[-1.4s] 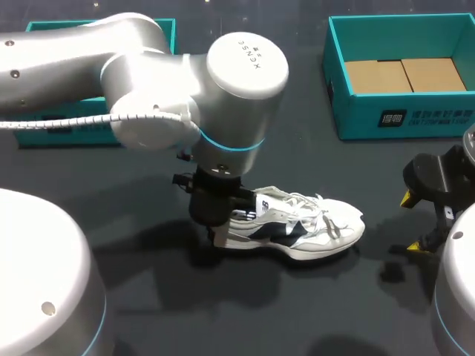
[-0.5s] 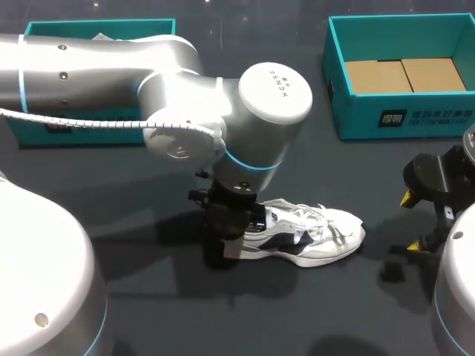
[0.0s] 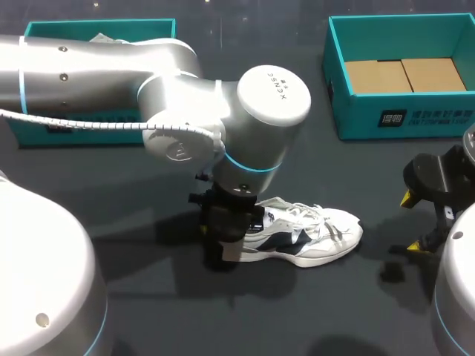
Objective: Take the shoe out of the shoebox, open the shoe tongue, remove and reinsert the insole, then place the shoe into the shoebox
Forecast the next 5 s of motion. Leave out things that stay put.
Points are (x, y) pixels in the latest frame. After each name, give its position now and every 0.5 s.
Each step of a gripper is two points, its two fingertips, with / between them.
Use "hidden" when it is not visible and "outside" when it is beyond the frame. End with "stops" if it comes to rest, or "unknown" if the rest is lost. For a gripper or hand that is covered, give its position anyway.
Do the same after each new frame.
robot's left gripper: (221, 232)/(207, 229) (245, 229)/(202, 226) (235, 207)/(189, 216) (219, 199)/(176, 218) (205, 192)/(172, 225) (191, 189)/(164, 227) (173, 199)/(157, 237) (151, 207)/(139, 244) (146, 214)/(137, 251) (154, 215)/(147, 250) (167, 214)/(163, 249)

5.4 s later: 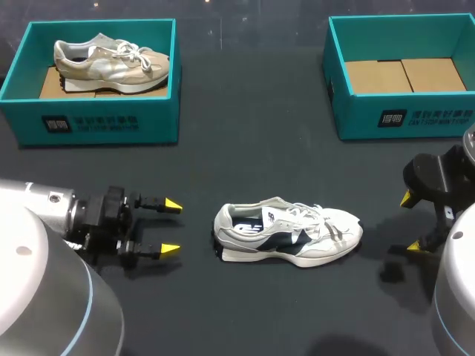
robot's left gripper: (179, 214)/(177, 248) (195, 214)/(193, 249) (207, 215)/(205, 249) (218, 217)/(216, 251) (226, 217)/(225, 250) (235, 219)/(235, 252) (244, 221)/(245, 254) (247, 220)/(248, 252) (246, 215)/(245, 246) stops
robot's right gripper: (411, 251)/(405, 211) (411, 251)/(405, 211) (411, 251)/(405, 211) (411, 251)/(405, 211) (411, 251)/(405, 211) (411, 251)/(405, 211) (411, 251)/(405, 211) (411, 251)/(405, 211) (411, 251)/(405, 211) (411, 251)/(405, 211) (396, 235)/(399, 199)

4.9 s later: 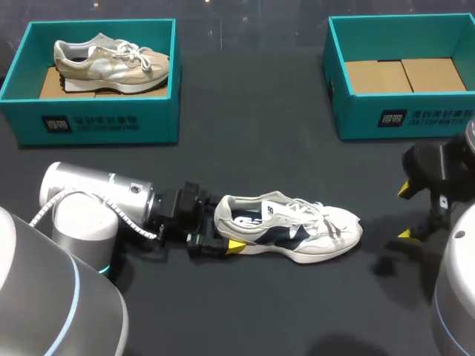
robot's right gripper: (404, 241)/(402, 203) (350, 232)/(369, 199) (317, 223)/(346, 194) (298, 218)/(338, 201) (269, 214)/(315, 200) (245, 212)/(292, 209) (236, 211)/(283, 205) (237, 216)/(282, 209) (246, 219)/(289, 209) (254, 218)/(295, 207) (258, 218)/(297, 207)

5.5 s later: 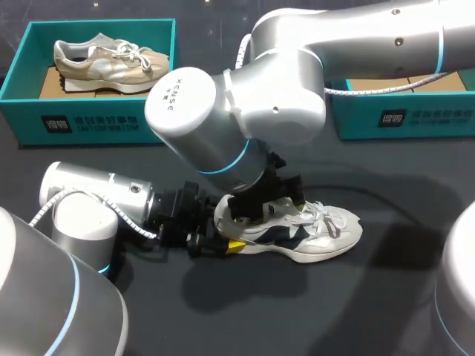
robot's right gripper: (265, 220)/(298, 209) (279, 212)/(294, 208) (294, 209)/(295, 209) (313, 205)/(314, 205) (320, 207)/(322, 207) (335, 208)/(337, 208) (336, 215)/(351, 215) (322, 202)/(366, 203) (310, 180)/(344, 172) (292, 173)/(293, 173) (286, 173)/(286, 173)

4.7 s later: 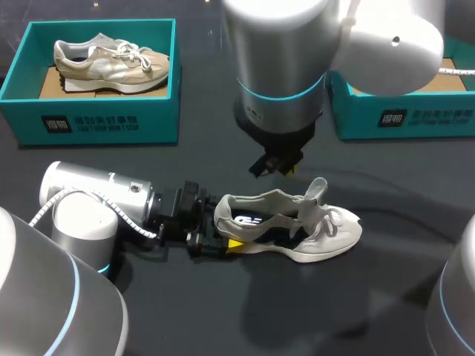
robot's right gripper: (286, 173)/(286, 173) (278, 178)/(278, 178) (262, 189)/(262, 189) (258, 195)/(258, 195) (261, 199)/(261, 199) (259, 205)/(259, 205) (261, 211)/(261, 211) (270, 217)/(270, 217) (280, 225)/(280, 217) (280, 228)/(280, 218) (279, 230)/(279, 223)

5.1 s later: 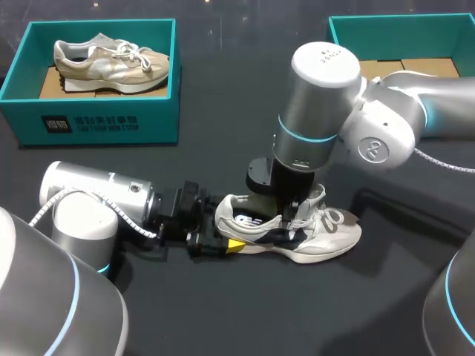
black insole with blue edge: (286, 228) (286, 229) (287, 225) (288, 222) (281, 218) (270, 214) (263, 211) stops
robot's right gripper: (279, 230)/(280, 224) (279, 232)/(279, 231) (279, 227)/(279, 226) (290, 220)/(290, 219) (292, 210)/(291, 208) (271, 201)/(270, 200) (261, 202)/(261, 200) (264, 204)/(258, 190) (256, 204)/(250, 191) (249, 209)/(245, 198) (243, 210)/(240, 200)

